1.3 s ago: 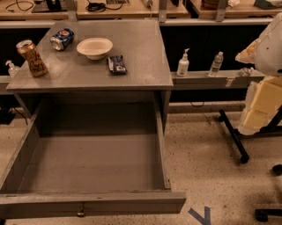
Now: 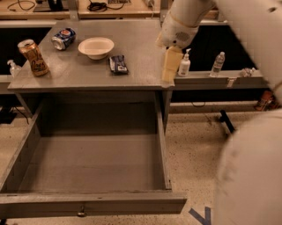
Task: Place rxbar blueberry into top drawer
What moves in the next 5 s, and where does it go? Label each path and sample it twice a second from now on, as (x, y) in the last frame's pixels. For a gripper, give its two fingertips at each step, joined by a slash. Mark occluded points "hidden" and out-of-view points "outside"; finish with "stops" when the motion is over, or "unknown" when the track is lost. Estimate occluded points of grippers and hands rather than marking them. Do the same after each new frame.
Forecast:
dark blue rxbar snack bar: (117, 65) (117, 65) (117, 65) (117, 65) (116, 65) (116, 67) (115, 68) (116, 68) (118, 66) (126, 66) (137, 85)
robot gripper with yellow fingers: (166, 85)/(158, 44) (135, 68)/(135, 30) (119, 60)/(129, 21) (109, 67)/(124, 34) (105, 71)/(121, 43) (104, 73)/(119, 49) (103, 75)/(116, 55) (106, 71)/(112, 61) (108, 69)/(112, 61) (117, 70)/(119, 56) (129, 91)/(129, 75)

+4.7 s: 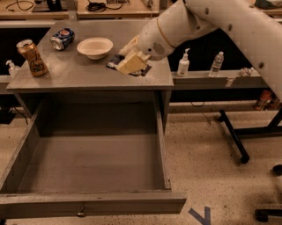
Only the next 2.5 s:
dark blue rxbar snack bar: (129, 65) (135, 87) (124, 107) (110, 135) (94, 169) (94, 174)
robot gripper with yellow fingers: (120, 70)/(121, 54) (128, 93)/(127, 77) (117, 112)/(117, 96) (103, 141)/(104, 124) (87, 175)/(88, 159) (85, 176)/(88, 156)

